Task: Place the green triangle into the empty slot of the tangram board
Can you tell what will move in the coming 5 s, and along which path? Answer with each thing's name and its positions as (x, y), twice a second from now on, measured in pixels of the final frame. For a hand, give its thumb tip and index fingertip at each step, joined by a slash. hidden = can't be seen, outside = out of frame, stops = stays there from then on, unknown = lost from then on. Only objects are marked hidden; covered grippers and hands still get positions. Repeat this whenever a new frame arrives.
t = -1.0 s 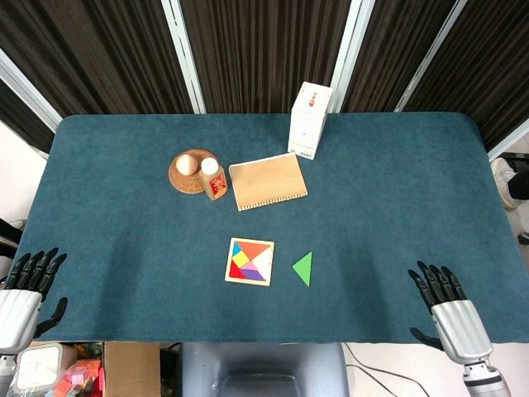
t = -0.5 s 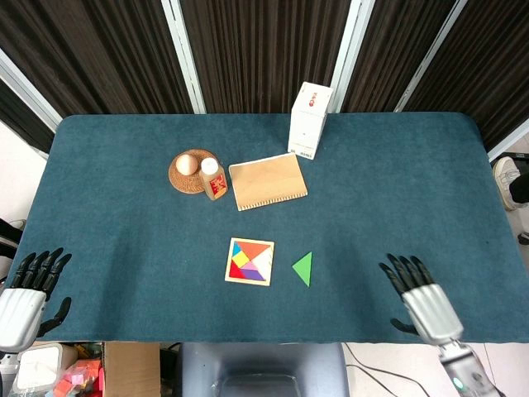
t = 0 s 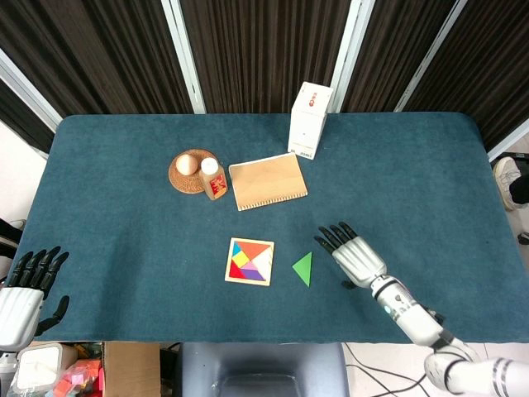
green triangle: (303, 269) (303, 269) (303, 269) (303, 268) (300, 267) (279, 257) (265, 256) (265, 258) (262, 260) stops
left robot hand: (66, 297)/(68, 253) (66, 297)/(67, 253) (64, 298)/(65, 254) (62, 299)/(63, 254) (63, 299)/(64, 255) (65, 301)/(66, 257) (64, 302)/(66, 258) (64, 303)/(65, 259) (64, 306)/(66, 261) stops
right robot hand: (343, 283)/(315, 237) (326, 276)/(304, 244) (316, 275)/(297, 251) (310, 273)/(295, 251) (307, 270)/(294, 247) (286, 260)/(274, 236) (272, 260)/(259, 236) (271, 263)/(258, 239) (268, 264)/(254, 240) (266, 266)/(253, 242) (264, 267)/(251, 245)

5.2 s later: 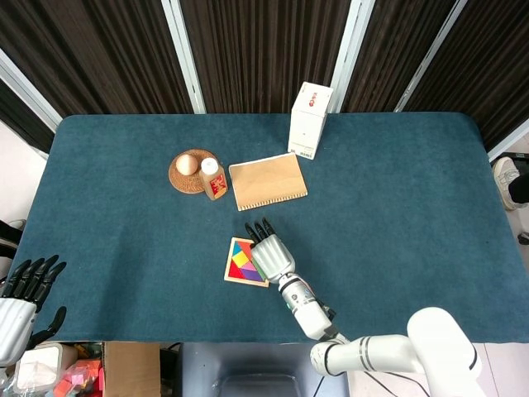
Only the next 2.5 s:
right robot hand: (264, 268)/(250, 246) (265, 268)/(251, 244) (270, 268)/(255, 242) (273, 272)/(258, 248) (272, 276)/(256, 252) (273, 277)/(255, 251)

